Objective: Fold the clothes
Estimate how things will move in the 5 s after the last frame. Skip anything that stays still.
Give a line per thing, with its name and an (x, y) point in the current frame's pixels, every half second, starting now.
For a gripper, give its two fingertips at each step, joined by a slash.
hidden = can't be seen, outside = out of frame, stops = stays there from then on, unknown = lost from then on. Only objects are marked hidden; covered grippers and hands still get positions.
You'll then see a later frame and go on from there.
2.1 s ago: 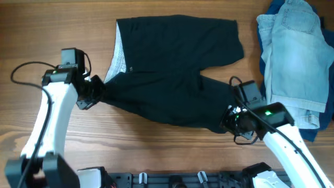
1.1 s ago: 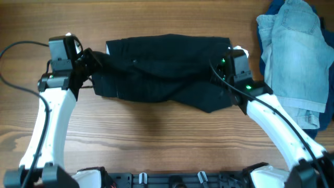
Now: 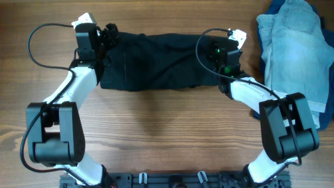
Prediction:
black shorts: (164, 61) (166, 61) (166, 61) (166, 61) (166, 61) (166, 61) (166, 61) (166, 61) (165, 61) (166, 63) (182, 63)
robot's left gripper: (97, 36)/(116, 26) (111, 52)/(131, 45) (111, 58)/(131, 52) (105, 67)/(125, 59) (93, 64)/(113, 54) (92, 63)/(105, 54) (95, 71)/(109, 60) (114, 67)/(125, 63) (106, 57)/(106, 56) (130, 49)/(130, 48) (185, 53)/(185, 53)
robot's right gripper: (210, 37)/(230, 46) (185, 39)/(206, 38) (192, 36)/(210, 40) (226, 50)/(244, 58) (221, 62)/(238, 66) (215, 52)/(215, 52) (217, 60)/(217, 60) (217, 61)/(217, 61) (215, 65)/(216, 65) (206, 68)/(206, 68) (206, 69)/(206, 69)

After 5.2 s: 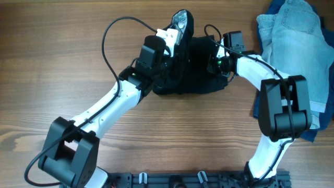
black shorts: (189, 63) (189, 63) (191, 65) (193, 67) (193, 67) (192, 67) (192, 66) (180, 62) (165, 57) (120, 50) (87, 51)
robot's left gripper: (187, 53)/(187, 53) (187, 52)/(187, 52) (194, 52)/(215, 59) (160, 50)/(182, 51) (150, 60)/(172, 62) (155, 59)/(176, 62) (193, 75)/(212, 90) (202, 76)/(216, 94) (198, 79)/(199, 79) (141, 61)/(141, 61) (80, 53)/(81, 52)
robot's right gripper: (206, 69)/(206, 69) (219, 45)/(219, 45) (234, 43)/(234, 43) (226, 53)/(235, 57) (213, 75)/(228, 75) (228, 54)/(247, 60) (262, 41)/(281, 56) (262, 42)/(280, 57) (261, 42)/(280, 57) (261, 42)/(280, 57) (260, 45)/(279, 60)

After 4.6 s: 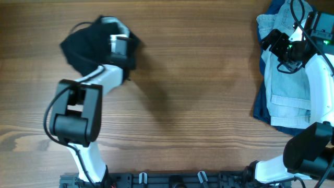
black shorts: (100, 49) (84, 52) (68, 55) (59, 57) stops
robot's left gripper: (125, 59)/(125, 59) (78, 46)/(80, 43) (64, 36)/(83, 22) (51, 73)/(73, 58) (57, 71)/(77, 59) (55, 56)/(78, 45) (68, 63)/(89, 54) (66, 47)/(90, 39) (65, 66)/(92, 58) (66, 66)/(92, 59) (76, 81)/(104, 81)
robot's right gripper: (261, 42)/(280, 57) (260, 46)/(279, 61) (260, 46)/(279, 61) (260, 47)/(279, 61) (259, 47)/(279, 61) (259, 47)/(279, 61) (259, 47)/(279, 61) (265, 28)/(291, 34) (284, 21)/(320, 24) (273, 30)/(302, 34) (271, 31)/(300, 36)

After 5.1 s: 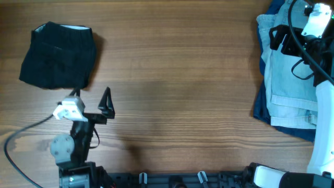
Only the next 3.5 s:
robot's left gripper: (79, 86)/(107, 87) (86, 100)/(111, 100) stops
robot's right gripper: (271, 31)/(300, 35) (271, 31)/(300, 36) (271, 31)/(300, 36) (277, 29)/(309, 33) (250, 52)/(290, 40) (232, 95)/(261, 86) (235, 97)/(261, 95) (235, 97)/(261, 95)

